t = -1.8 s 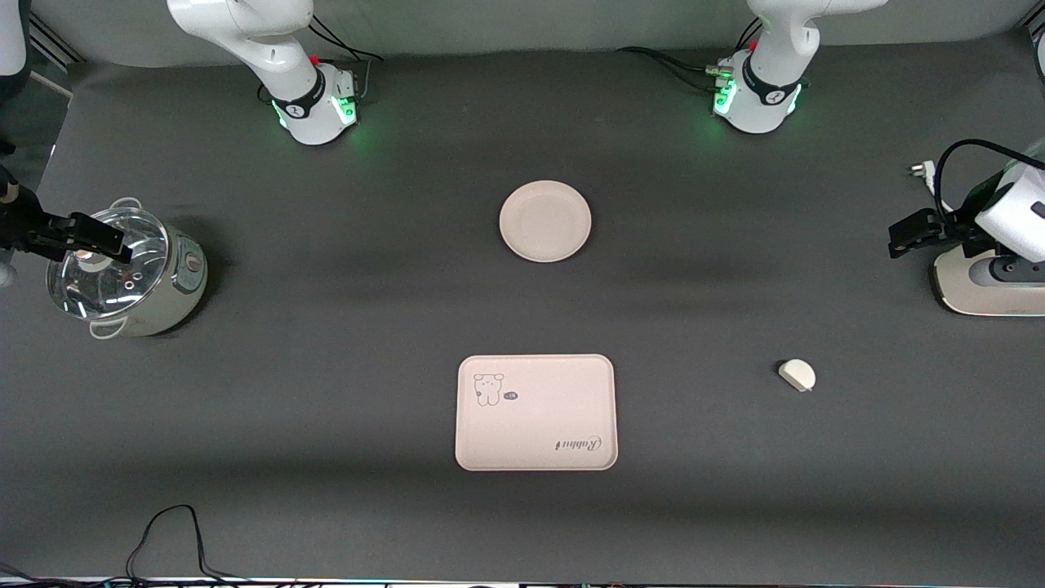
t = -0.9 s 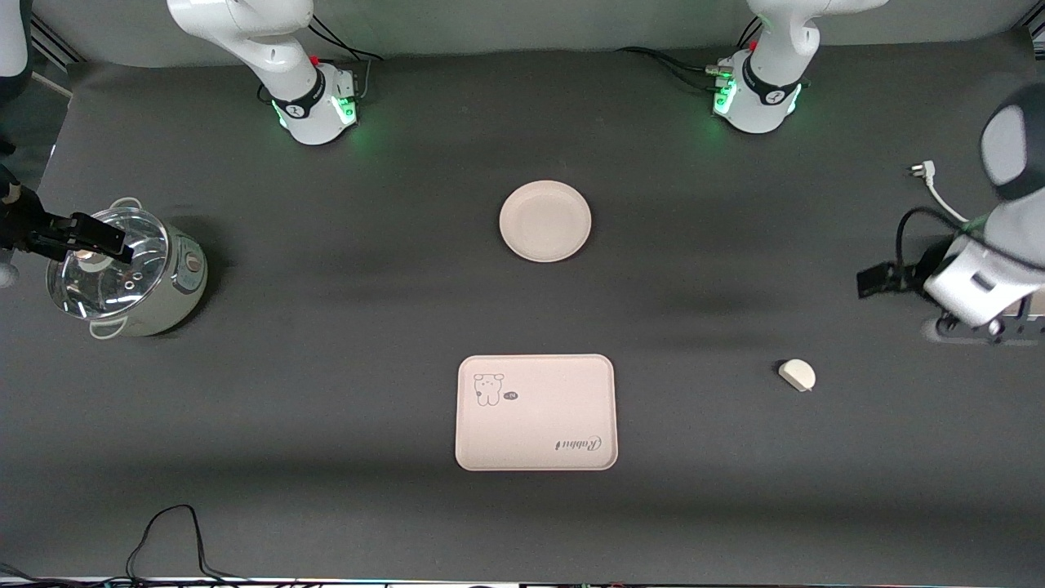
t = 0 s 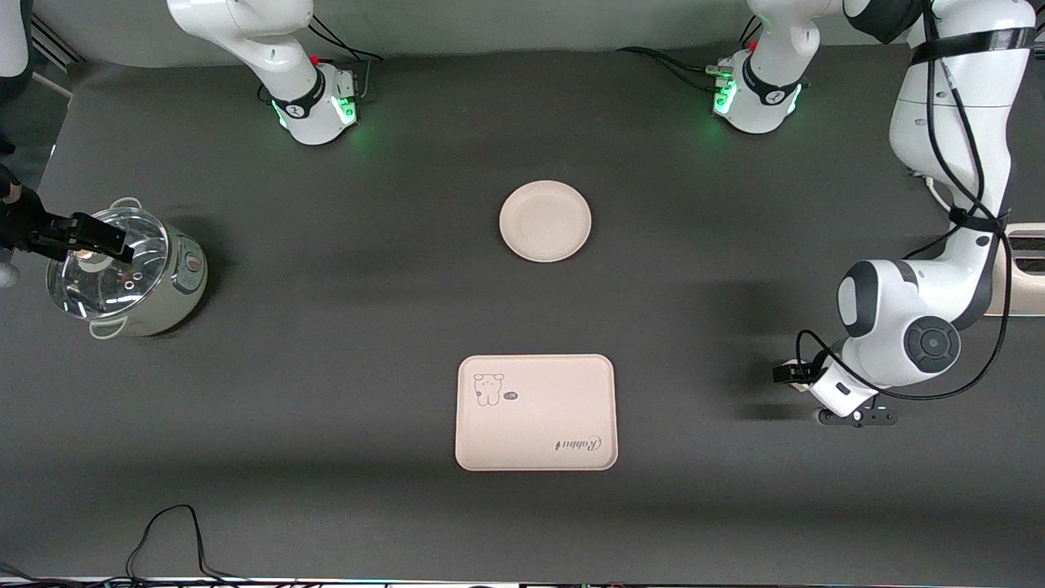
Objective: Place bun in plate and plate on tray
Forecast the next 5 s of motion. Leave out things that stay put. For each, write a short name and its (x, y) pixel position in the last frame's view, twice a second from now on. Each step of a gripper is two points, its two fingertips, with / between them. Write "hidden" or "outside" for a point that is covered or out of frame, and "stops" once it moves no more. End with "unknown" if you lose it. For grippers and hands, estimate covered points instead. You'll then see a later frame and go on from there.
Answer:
white bun: (797, 374) (797, 374) (804, 376) (781, 330) hidden hidden hidden hidden hidden hidden hidden
robot's left gripper: (781, 380)/(826, 379) (783, 375)/(813, 374) (797, 376)/(803, 376) (790, 331)/(794, 331) (662, 251)/(667, 251) (570, 216)/(574, 215) (550, 223)/(553, 223) (550, 236)/(554, 236) (538, 240)/(568, 236) (535, 239)/(576, 235) (536, 238)/(578, 235)

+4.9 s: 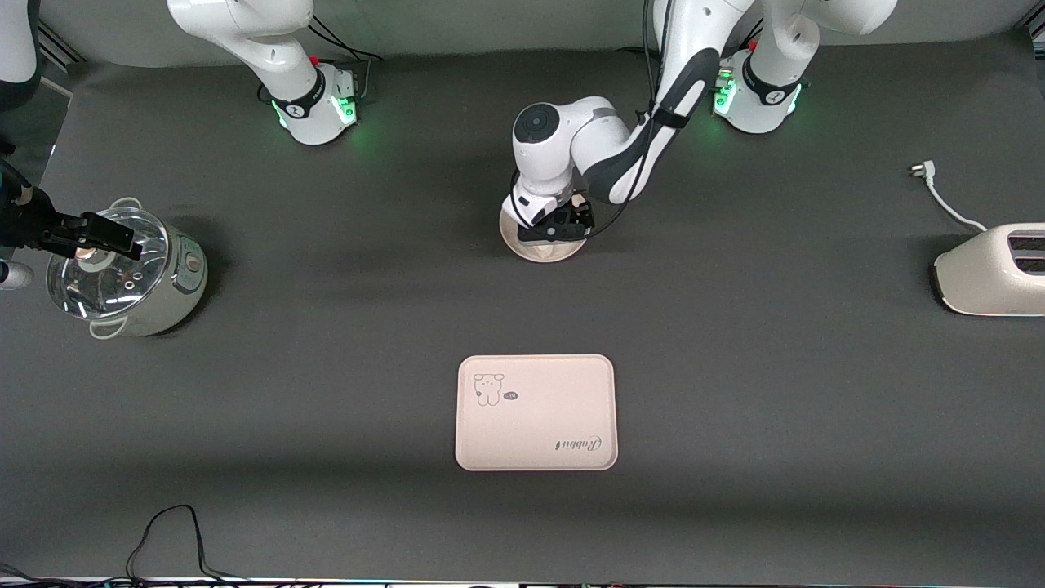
robot's left gripper: (537, 238)/(578, 235) (550, 248)/(593, 244) (636, 277)/(694, 275) (809, 276)/(873, 271) (857, 260)/(921, 253) (902, 252)/(967, 240) (925, 224)/(993, 212) (930, 221)/(998, 214) (942, 222)/(1008, 214) (932, 222)/(998, 215) (933, 222)/(999, 215)
robot's right gripper: (77, 252)/(136, 253) (77, 252)/(137, 253) (125, 250)/(186, 247) (342, 192)/(402, 187) (444, 163)/(500, 156) (467, 191)/(516, 182) (464, 221)/(507, 213) (477, 234)/(515, 233) (481, 232)/(517, 230) (494, 232)/(508, 232) (501, 231)/(503, 231)

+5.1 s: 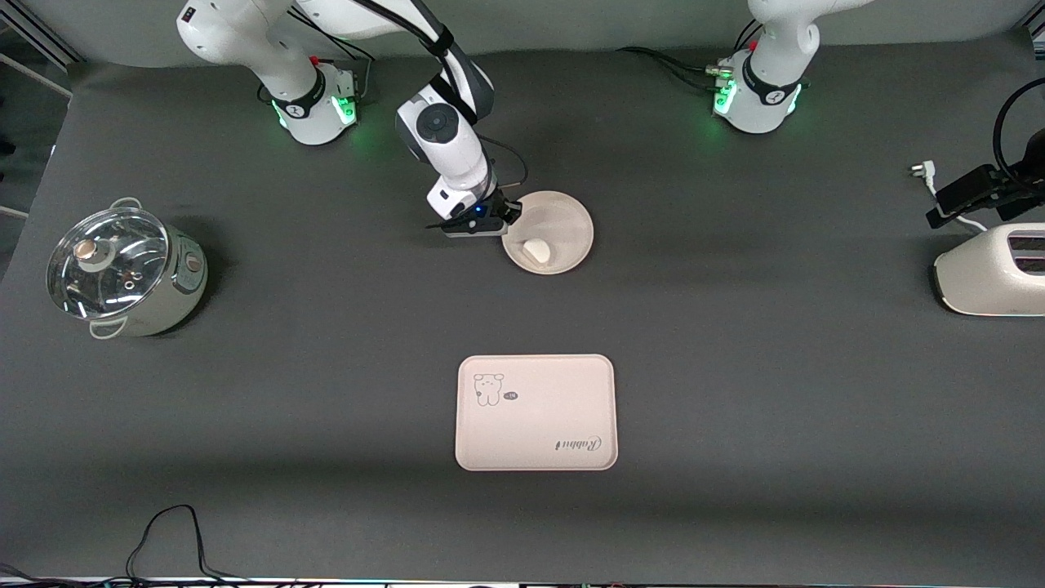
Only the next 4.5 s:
white bun: (536, 252) (537, 231) (529, 218) (513, 323) (524, 403) (521, 433) (519, 439) stops
round cream plate: (547, 232) (548, 210) (541, 196) (529, 296) (540, 375) (536, 408) (534, 414) stops
robot's right gripper: (501, 231)/(504, 231) (500, 211)/(502, 211) (487, 199)/(489, 198) (468, 289)/(471, 289) (484, 374)/(486, 374) (482, 403)/(484, 403) (483, 409)/(485, 410) (471, 409)/(499, 412) (390, 353)/(441, 355) (187, 250)/(248, 243)

